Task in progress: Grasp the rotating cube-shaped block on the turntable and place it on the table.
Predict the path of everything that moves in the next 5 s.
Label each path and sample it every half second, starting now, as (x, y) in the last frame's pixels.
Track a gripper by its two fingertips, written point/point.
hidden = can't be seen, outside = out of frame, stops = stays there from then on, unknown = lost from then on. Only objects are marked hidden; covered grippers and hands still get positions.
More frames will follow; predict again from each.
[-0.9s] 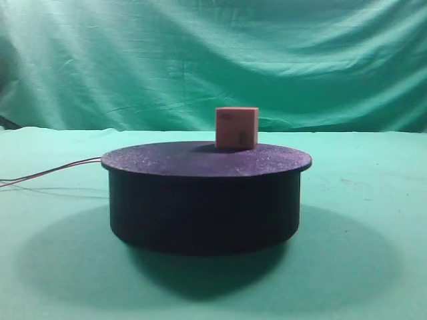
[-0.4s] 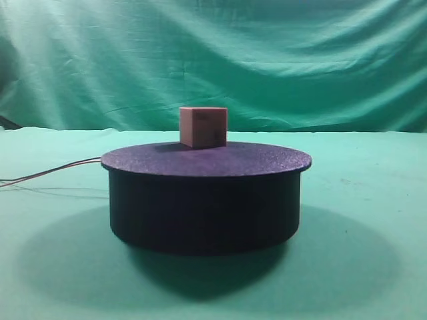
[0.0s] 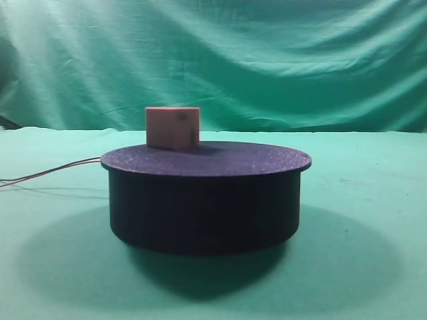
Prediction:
pink cube block: (173, 128) (144, 131) (166, 135) (188, 139) (228, 141) (262, 137) (281, 117) (312, 117) (384, 178) (412, 202) (412, 202)
black robot gripper: outside outside outside outside (322, 44)/(346, 56) (258, 58)/(340, 87) (247, 85)/(326, 106) (289, 126)/(336, 126) (351, 177)/(399, 169) outside outside

